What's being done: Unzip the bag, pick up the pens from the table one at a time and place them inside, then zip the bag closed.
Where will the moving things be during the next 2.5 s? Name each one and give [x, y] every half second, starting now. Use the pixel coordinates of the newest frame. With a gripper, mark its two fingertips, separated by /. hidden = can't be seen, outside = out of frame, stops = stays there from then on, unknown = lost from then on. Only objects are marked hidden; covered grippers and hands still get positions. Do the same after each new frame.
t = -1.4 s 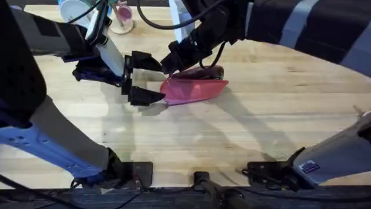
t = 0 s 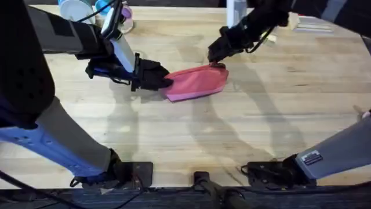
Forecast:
robot's left gripper: [172, 79]/[172, 79] [172, 79]/[172, 79] [172, 79]/[172, 79] [171, 79]/[171, 79] [170, 69]/[172, 89] [164, 62]/[165, 82]
robot's right gripper: [212, 59]/[212, 59] [229, 65]/[229, 65] [230, 78]/[230, 78] [228, 73]/[248, 72] [233, 53]/[257, 51] [234, 50]/[258, 46]

